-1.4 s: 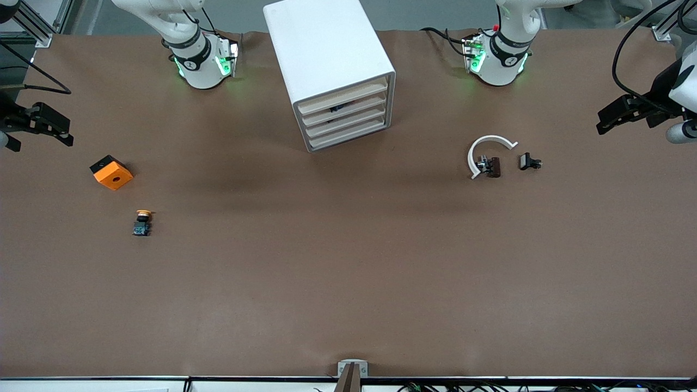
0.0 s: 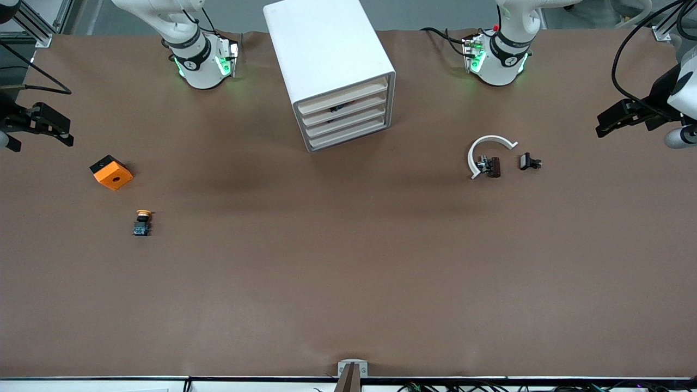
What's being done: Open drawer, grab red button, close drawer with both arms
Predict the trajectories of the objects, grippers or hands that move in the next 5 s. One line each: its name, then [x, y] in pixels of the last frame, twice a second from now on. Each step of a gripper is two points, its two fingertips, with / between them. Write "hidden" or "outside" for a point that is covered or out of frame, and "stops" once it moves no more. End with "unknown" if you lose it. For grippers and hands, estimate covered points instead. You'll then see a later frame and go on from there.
robot's left gripper: [599, 134]/[644, 127] [603, 134]/[649, 127] [592, 153]/[635, 146] [574, 176]/[611, 160] [542, 217]/[571, 195] [501, 230]/[523, 204] [450, 220]/[462, 191] [427, 185]/[440, 158] [405, 168]/[412, 140] [397, 165]/[399, 137] [382, 160]/[384, 135]
robot's right gripper: [22, 147]/[70, 142] [26, 148]/[75, 142] [26, 148]/[75, 142] [27, 148]/[76, 142] [27, 148]/[76, 142] [30, 149]/[79, 142] [33, 149]/[82, 143] [39, 151]/[87, 144] [42, 153]/[91, 145] [46, 155]/[95, 146] [51, 155]/[99, 146]

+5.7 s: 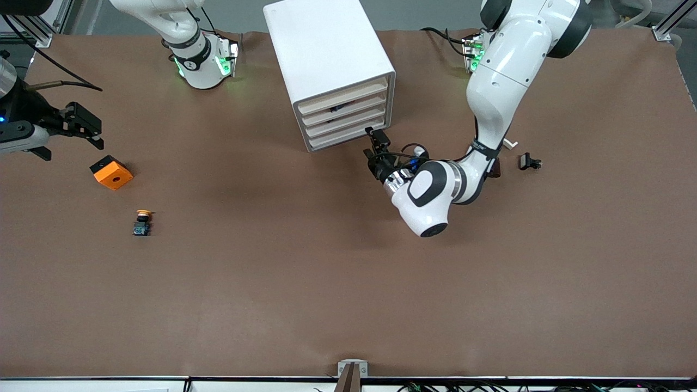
white drawer: [335, 83] [335, 83] [335, 83] [335, 83] [335, 83] [335, 83] [337, 86] [344, 100] [351, 116] [356, 124] [356, 128]
red push button: [342, 106] [342, 106] [342, 106] [342, 106] [342, 106] [342, 106] [344, 108] [352, 121] [360, 137] [364, 146] [363, 150]
robot's left gripper: [365, 148]/[367, 128] [358, 135]/[359, 119] [357, 122]/[356, 109] [355, 117]/[355, 106] [354, 113]/[353, 103] [352, 110]/[352, 102] [352, 107]/[351, 104] [363, 129]/[363, 126] [369, 143]/[369, 140] [375, 153]/[375, 150] [383, 166]/[383, 157]
robot's right gripper: [52, 156]/[101, 146] [53, 157]/[102, 146] [54, 157]/[102, 147] [53, 157]/[102, 147] [60, 159]/[108, 148] [59, 161]/[107, 149] [67, 164]/[115, 152] [70, 166]/[118, 153] [99, 164]/[145, 155] [166, 147]/[209, 148] [240, 132]/[277, 146]

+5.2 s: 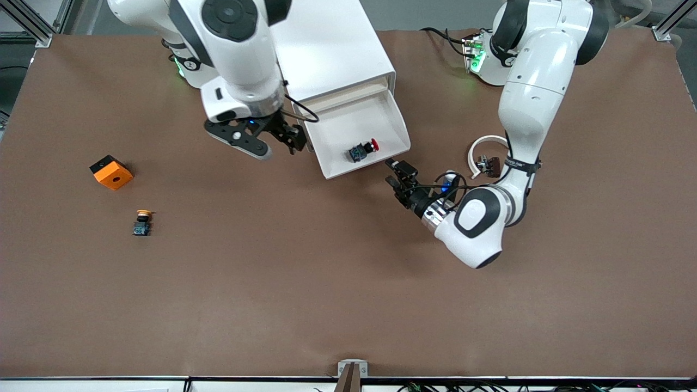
red push button: [363, 150] [363, 150] [363, 150] [363, 150] [363, 150] [363, 150] [363, 150] [362, 150] [315, 151] [267, 153] [207, 188]
robot's left gripper: [386, 175]/[386, 160] [421, 211]/[426, 183] [457, 225]/[465, 193] [475, 235]/[485, 202] [477, 240]/[491, 209] [470, 238]/[488, 210] [467, 236]/[490, 212] [474, 233]/[500, 210] [454, 231]/[480, 211] [422, 222]/[451, 207] [396, 209]/[425, 197]
robot's right gripper: [257, 134]/[291, 150] [298, 146]/[326, 167] [323, 147]/[344, 172] [335, 144]/[354, 168] [345, 143]/[365, 166] [347, 147]/[362, 166] [350, 152]/[359, 162] [348, 153]/[356, 164] [325, 153]/[336, 163] [253, 168]/[269, 173] [188, 203]/[205, 204]

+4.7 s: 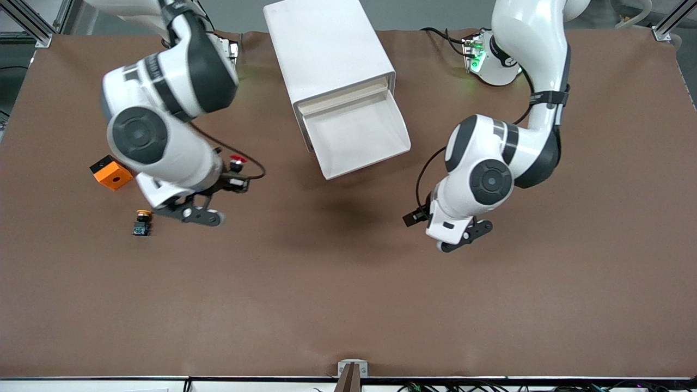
white drawer: [355, 128] [355, 128] [355, 128] [353, 125] [350, 122] [345, 111] [342, 102] [339, 91] [336, 85] stops
red push button: [234, 169] [189, 201] [166, 234] [166, 231] [167, 227] [170, 224] stops
robot's left gripper: [410, 218]/[440, 204] [389, 202]/[418, 191] [376, 182]/[405, 173] [365, 172]/[394, 164] [357, 165]/[385, 157] [347, 157]/[375, 150] [342, 148]/[370, 142] [335, 138]/[363, 132] [333, 132]/[361, 126] [328, 125]/[355, 118] [332, 133]/[359, 124]
robot's right gripper: [219, 185]/[236, 188] [178, 218]/[194, 218] [156, 252]/[171, 250] [156, 248]/[169, 247] [158, 238]/[170, 238] [161, 234]/[173, 234] [151, 234]/[176, 234] [126, 227]/[158, 226] [92, 200]/[130, 198] [66, 174]/[108, 172] [49, 169]/[93, 168]

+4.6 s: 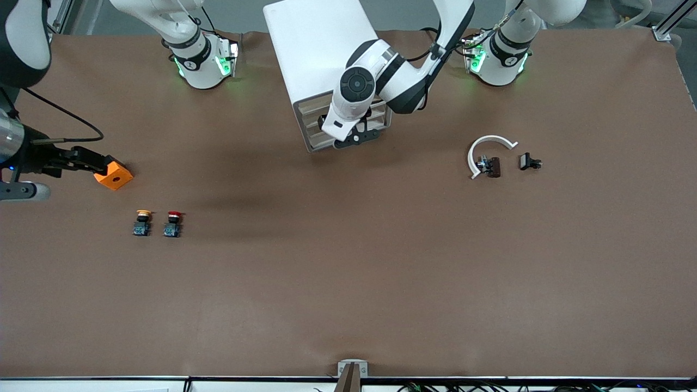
robot's left gripper: [328, 125]/[355, 118] [334, 137]/[361, 127] [367, 180]/[394, 166] [432, 219]/[461, 201] [510, 229]/[542, 213] [559, 203]/[598, 192] [580, 179]/[622, 171] [589, 160]/[632, 153] [586, 144]/[631, 139] [586, 138]/[631, 133] [594, 130]/[640, 125]
robot's right gripper: [63, 173]/[105, 171] [47, 169]/[92, 167] [36, 144]/[83, 142] [32, 142]/[80, 140] [21, 138]/[70, 136] [27, 140]/[75, 139] stops

